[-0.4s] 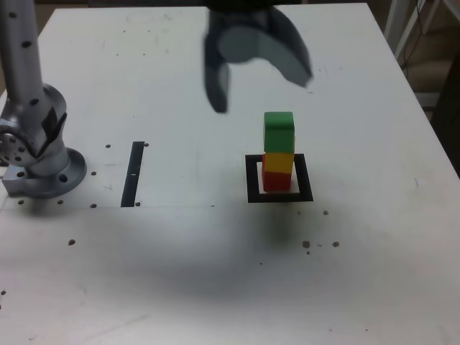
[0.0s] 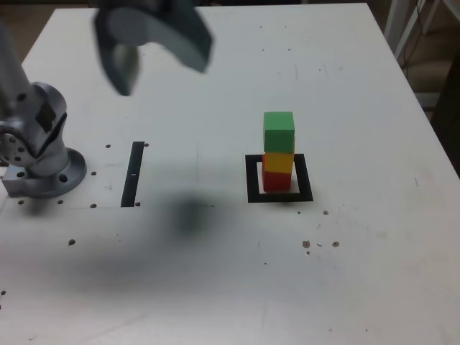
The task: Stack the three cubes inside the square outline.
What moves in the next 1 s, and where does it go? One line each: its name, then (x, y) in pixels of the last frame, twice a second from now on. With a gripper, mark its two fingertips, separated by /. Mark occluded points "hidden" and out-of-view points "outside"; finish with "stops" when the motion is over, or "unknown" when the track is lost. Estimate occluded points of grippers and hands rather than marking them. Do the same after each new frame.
gripper: (206, 92)/(132, 85) (161, 121)/(92, 112) (156, 141)/(89, 130)

